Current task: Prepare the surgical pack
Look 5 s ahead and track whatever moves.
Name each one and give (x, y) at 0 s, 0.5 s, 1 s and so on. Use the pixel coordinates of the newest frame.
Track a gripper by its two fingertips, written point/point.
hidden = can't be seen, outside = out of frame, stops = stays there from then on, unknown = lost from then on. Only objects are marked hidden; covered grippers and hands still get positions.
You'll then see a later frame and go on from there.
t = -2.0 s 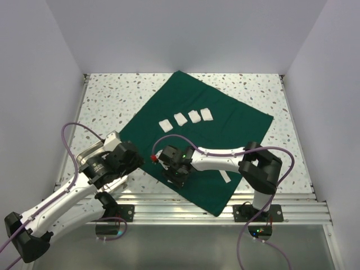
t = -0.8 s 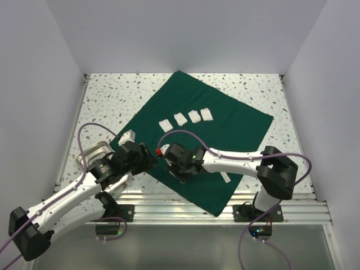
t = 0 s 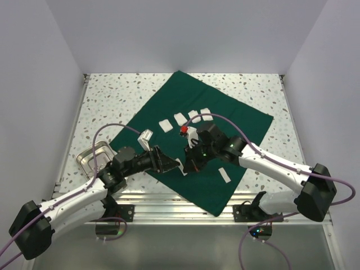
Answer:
white paper strip: (181, 167) (181, 167) (157, 168) (125, 169) (115, 170) stops
white paper strip: (224, 175) (224, 175) (224, 175) (224, 175) (224, 175) (224, 175) (224, 175) (224, 175) (224, 175) (223, 175) (219, 171)
left gripper: (178, 166)/(179, 163) (179, 164)/(180, 162) (155, 163)/(157, 161) (122, 163)/(124, 160) (124, 157)/(123, 150) (142, 150)/(135, 136) (160, 144)/(147, 124) (168, 148)/(154, 127) (169, 150)/(155, 128) (170, 150)/(156, 129) (175, 153)/(161, 132)
right gripper: (185, 170)/(187, 172) (185, 170)/(187, 172) (186, 163)/(190, 171) (187, 154)/(193, 171) (196, 153)/(202, 170) (207, 156)/(213, 168) (218, 159)/(223, 168) (219, 171)/(229, 172) (219, 173)/(227, 173) (220, 173)/(225, 173) (217, 168)/(221, 168)

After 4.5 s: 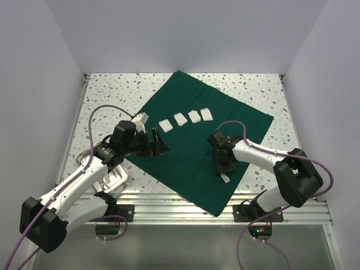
white paper strip: (223, 175) (219, 171) (202, 165) (195, 165) (193, 166) (173, 160) hidden (109, 164) (111, 165) stops
left gripper: (170, 150)/(156, 129) (175, 153)/(160, 132) (186, 154)/(171, 133) (191, 157)/(179, 142) (191, 159)/(186, 153) (171, 155)/(172, 153) (125, 155)/(128, 154) (101, 160)/(105, 158) (107, 155)/(117, 148) (130, 144)/(130, 128) (151, 139)/(139, 117)
right gripper: (220, 173)/(225, 173) (217, 169)/(221, 169) (201, 164)/(204, 165) (194, 164)/(197, 165) (192, 163)/(195, 166) (190, 152)/(195, 165) (189, 147)/(194, 167) (188, 149)/(193, 170) (182, 141)/(187, 162) (186, 119)/(188, 136) (197, 104)/(198, 116)

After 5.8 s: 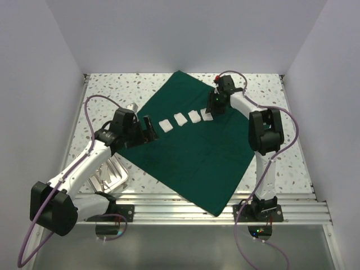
white gauze square: (206, 114) (206, 114) (206, 114) (206, 114) (200, 110) (193, 111) (194, 116) stops
left gripper: (159, 137)/(147, 116) (160, 138)/(148, 116) (161, 139)/(150, 117) (162, 140)/(152, 118) (164, 141)/(153, 119) (164, 142)/(154, 120) (164, 143)/(154, 121) stops
right gripper: (208, 106)/(208, 114) (208, 109)/(208, 116) (208, 111)/(209, 115) (210, 113)/(211, 115) (202, 109)/(204, 111) (196, 111)/(197, 113) (196, 116)/(197, 118) (196, 115)/(197, 118) stops

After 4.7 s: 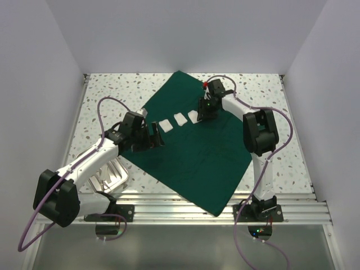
white gauze square: (194, 116) (194, 116) (194, 116) (194, 116) (194, 116) (193, 115) (188, 117) (182, 120) (179, 122) (177, 125) (174, 129)
white gauze square: (194, 116) (194, 116) (194, 116) (194, 116) (194, 116) (193, 116) (188, 118) (182, 121) (179, 122) (177, 126) (174, 130)
left gripper: (164, 145)/(155, 122) (164, 145)/(155, 122) (165, 146)/(156, 122) (165, 146)/(156, 122) (165, 146)/(156, 122) (172, 140)/(160, 118) (179, 134)/(161, 114) (182, 129)/(163, 120) (181, 125)/(168, 139) (180, 122)/(172, 139) (179, 122)/(171, 137)
right gripper: (199, 114)/(199, 120) (198, 115)/(198, 120) (198, 115)/(198, 120) (197, 116)/(197, 120) (197, 117)/(198, 119) (195, 114)/(196, 116) (191, 116)/(192, 118) (186, 119)/(187, 121) (183, 121)/(183, 123) (180, 124)/(180, 126) (177, 128)/(178, 130)

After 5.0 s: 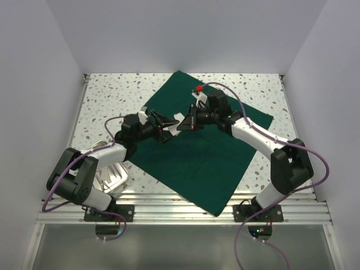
white gauze square: (174, 129) (174, 130) (175, 132) (172, 131) (161, 129) hidden (103, 162) (105, 159) stops
white gauze square: (174, 129) (174, 131) (175, 132) (172, 131) (161, 129) hidden (103, 162) (105, 159) stops
left gripper: (179, 121)/(171, 137) (178, 123)/(171, 136) (177, 126)/(172, 134) (174, 128)/(172, 130) (149, 134)/(148, 135) (109, 158)/(112, 156) (102, 163)/(106, 162) (103, 158)/(108, 155) (103, 155)/(109, 150) (101, 154)/(109, 147) (98, 154)/(108, 144)
right gripper: (177, 128)/(178, 130) (177, 129)/(178, 131) (177, 131)/(178, 132) (180, 128)/(179, 135) (192, 119)/(184, 142) (193, 133)/(185, 156) (192, 136)/(184, 159) (192, 136)/(184, 159) (192, 135)/(184, 158) (190, 134)/(183, 158) (189, 133)/(182, 157)

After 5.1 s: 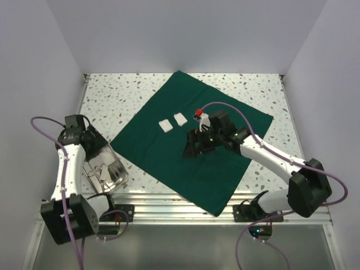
white gauze square: (181, 119) (181, 119) (181, 119) (181, 119) (181, 119) (180, 119) (180, 119) (178, 119) (173, 118) (163, 115) (163, 119)
left gripper: (98, 154)/(108, 143) (118, 142)/(114, 128) (135, 135)/(118, 117) (140, 134)/(123, 116) (141, 134)/(124, 116) (141, 134)/(124, 116) (142, 135)/(125, 116) (143, 135)/(125, 116) stops
right gripper: (188, 133)/(182, 157) (188, 111)/(183, 132) (189, 97)/(184, 115) (187, 103)/(182, 117) (186, 109)/(182, 120) (185, 116)/(183, 120) (184, 118)/(183, 120) (181, 116)/(181, 119) (175, 114)/(174, 116) (166, 112)/(165, 115) (165, 115)/(164, 118)

